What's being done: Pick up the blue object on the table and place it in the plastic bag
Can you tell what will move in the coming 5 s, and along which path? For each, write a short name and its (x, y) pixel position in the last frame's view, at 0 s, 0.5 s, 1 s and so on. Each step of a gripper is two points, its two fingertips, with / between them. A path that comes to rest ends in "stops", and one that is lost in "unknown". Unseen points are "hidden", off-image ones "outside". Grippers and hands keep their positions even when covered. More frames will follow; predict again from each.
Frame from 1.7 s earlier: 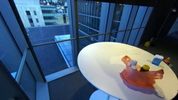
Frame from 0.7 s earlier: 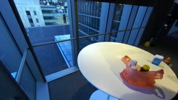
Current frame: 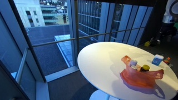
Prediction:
blue container with white lid: (157, 60) (157, 60) (157, 60) (157, 60) (157, 59) (155, 58) (149, 54) (142, 51) (138, 50) (137, 51) (135, 53)
gripper: (169, 41)/(160, 44) (164, 50)/(154, 51) (163, 51)/(154, 52) (164, 55)/(155, 56) (162, 58)/(154, 58) (158, 58)/(154, 58) (150, 51)/(146, 52) (140, 48)/(136, 49) (138, 47)/(135, 48) (138, 48)/(135, 49) (134, 50)/(132, 52)

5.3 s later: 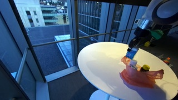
blue container with white lid: (132, 52) (131, 54) (137, 57) (144, 63) (145, 67) (146, 70) (146, 74) (144, 75) (143, 76) stops
gripper: (131, 50)/(129, 51) (129, 51)/(128, 52) (134, 54)/(133, 55) (141, 59)/(140, 61) (145, 63)/(144, 65) (144, 65)/(143, 67) (143, 69)/(142, 72) (141, 70)/(140, 73) (141, 66)/(140, 72) (143, 59)/(142, 64) (149, 48)/(148, 52)

